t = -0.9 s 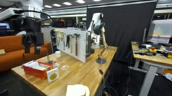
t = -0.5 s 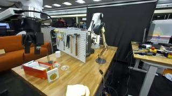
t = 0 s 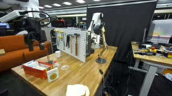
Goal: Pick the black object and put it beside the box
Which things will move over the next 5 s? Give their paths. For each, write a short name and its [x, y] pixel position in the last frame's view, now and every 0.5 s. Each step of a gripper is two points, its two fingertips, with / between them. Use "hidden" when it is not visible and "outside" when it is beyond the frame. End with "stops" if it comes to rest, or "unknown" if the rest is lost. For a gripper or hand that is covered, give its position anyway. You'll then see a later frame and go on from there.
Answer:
black two-finger gripper: [31, 51]/[42, 50] [24, 45]/[36, 43] [21, 44]/[34, 43] [19, 44]/[31, 42] [14, 44]/[28, 43] [10, 45]/[24, 44] [10, 46]/[23, 46] [12, 52]/[24, 51] [14, 56]/[24, 55] [16, 59]/[23, 58] [21, 58]/[22, 58]

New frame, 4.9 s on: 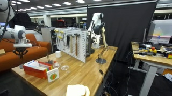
black metal bookend: [22, 61] [22, 62] [25, 61] [29, 61] [29, 61] [25, 61] [27, 60] [29, 60] [30, 60] stops
black two-finger gripper: [21, 58]/[22, 58] [22, 58]/[23, 58] [25, 58]/[26, 58] [28, 57]/[29, 57] [28, 58]/[29, 58] [24, 58]/[25, 58] [26, 57]/[27, 57] [28, 57]/[30, 57] [30, 57]/[32, 57] [28, 58]/[34, 57] [26, 58]/[36, 57]

